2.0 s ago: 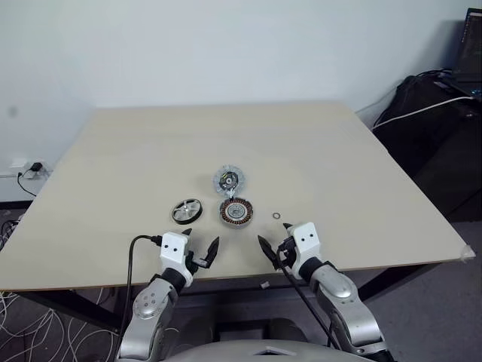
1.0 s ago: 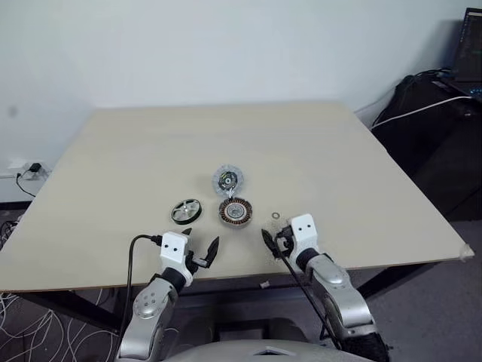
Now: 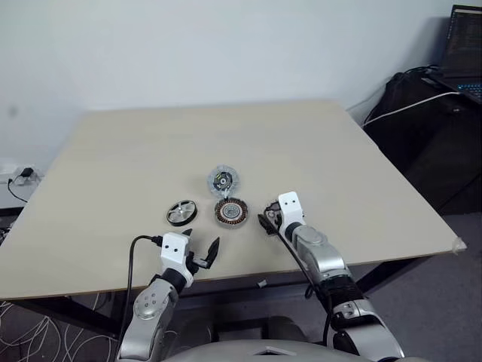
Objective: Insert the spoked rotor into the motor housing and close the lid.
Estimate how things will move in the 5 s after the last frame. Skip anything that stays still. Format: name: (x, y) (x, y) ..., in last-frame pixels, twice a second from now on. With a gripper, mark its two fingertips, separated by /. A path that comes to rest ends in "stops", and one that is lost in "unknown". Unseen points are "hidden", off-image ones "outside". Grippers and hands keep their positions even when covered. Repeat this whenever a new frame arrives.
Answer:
right gripper: (258, 214)/(281, 209) (266, 215)/(272, 213) (245, 212)/(250, 211) (227, 211)/(232, 210) (225, 210)/(230, 209) (226, 210)/(230, 209) (227, 211)/(231, 210) (222, 204)/(227, 202) (223, 205)/(228, 204) stops

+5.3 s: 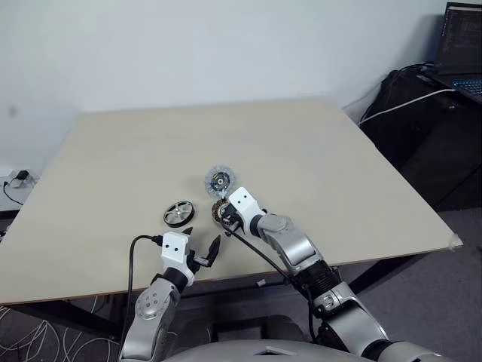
right gripper: (224, 210)/(228, 209) (224, 210)/(229, 208) (224, 208)/(228, 207) (221, 207)/(226, 205) (224, 202)/(229, 200) (221, 200)/(226, 199) (219, 204)/(224, 202) (220, 204)/(225, 202) (223, 206)/(227, 204) (223, 204)/(228, 202) (222, 199)/(227, 198)

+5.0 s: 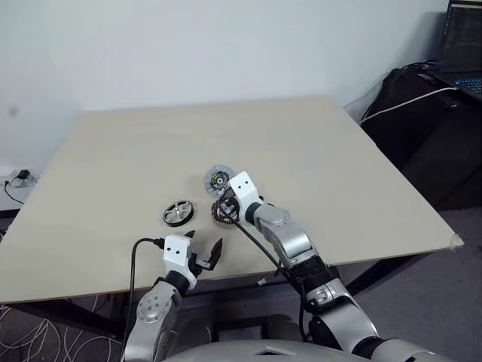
left gripper: (195, 230)/(222, 238) (194, 231)/(222, 239) (195, 231)/(222, 238) (196, 230)/(223, 237) (195, 229)/(222, 236) (194, 230)/(222, 237) (194, 230)/(221, 237) (194, 230)/(221, 237) (191, 225)/(211, 231) (188, 220)/(200, 224) (185, 213)/(189, 217)
right gripper: (222, 199)/(227, 198) (227, 206)/(231, 204) (227, 206)/(232, 204) (227, 202)/(232, 200) (227, 202)/(231, 200) (225, 206)/(229, 205) (224, 209)/(229, 208) (227, 211)/(231, 209) (234, 214)/(237, 212) (240, 217)/(243, 215) (245, 220)/(248, 218)

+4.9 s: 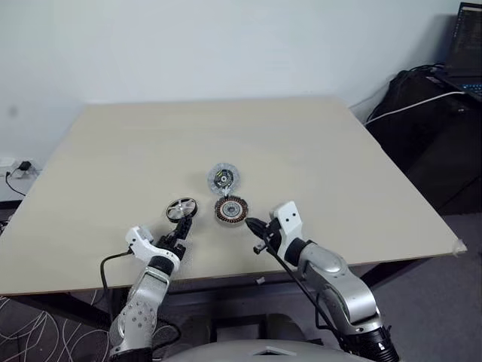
spoked rotor: (182, 210) (182, 210) (184, 210) (186, 210) (193, 206) (217, 201) (228, 205) (229, 206) (231, 206) (233, 206) (235, 204)
left gripper: (186, 215)/(191, 218) (182, 207)/(186, 213) (183, 207)/(186, 213) (182, 211)/(185, 215) (187, 212)/(189, 215) (209, 209)/(211, 211) (220, 211)/(222, 213) (221, 211)/(223, 214) (222, 211)/(224, 213) (224, 209)/(226, 212) (226, 208)/(228, 211)

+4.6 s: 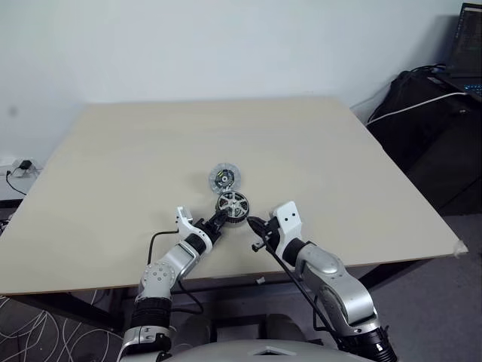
left gripper: (224, 209)/(227, 211) (227, 208)/(229, 211) (224, 200)/(228, 208) (216, 202)/(220, 207) (212, 207)/(215, 210) (224, 219)/(227, 221) (227, 222)/(229, 224) (227, 225)/(230, 227) stops
right gripper: (246, 219)/(249, 216) (246, 219)/(248, 217) (246, 219)/(248, 217) (245, 219)/(247, 216) (251, 210)/(254, 207) (257, 198)/(261, 196) (252, 198)/(256, 196) (249, 199)/(252, 197) (247, 201)/(251, 198) (244, 202)/(247, 200) (239, 203)/(242, 201)

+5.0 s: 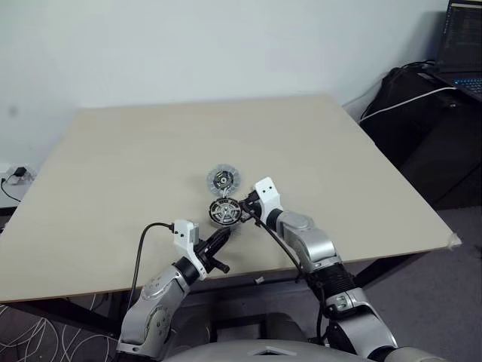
spoked rotor: (225, 211) (225, 211) (227, 212) (228, 212) (228, 212) (229, 212) (229, 212) (227, 211) (227, 211) (234, 213) (241, 214)
motor housing with copper coils: (225, 213) (225, 213) (227, 213) (228, 213) (228, 213) (229, 213) (229, 213) (227, 213) (227, 213) (233, 216) (240, 218)
round lid with circuit board: (223, 179) (223, 179) (225, 180) (226, 180) (227, 179) (227, 179) (227, 179) (221, 180) (220, 180) (240, 182) (264, 191)
left gripper: (228, 228)/(230, 230) (218, 218)/(221, 219) (213, 225)/(215, 227) (211, 229)/(214, 231) (214, 229)/(216, 231) (213, 231)/(216, 233) (214, 232)/(217, 234) stops
right gripper: (239, 203)/(242, 201) (233, 202)/(236, 200) (227, 205)/(231, 203) (225, 208)/(230, 205) (228, 214)/(232, 208) (229, 219)/(230, 211) (229, 217)/(229, 211) (227, 215)/(227, 210) (227, 214)/(227, 210) (233, 216)/(234, 212) (235, 219)/(236, 215)

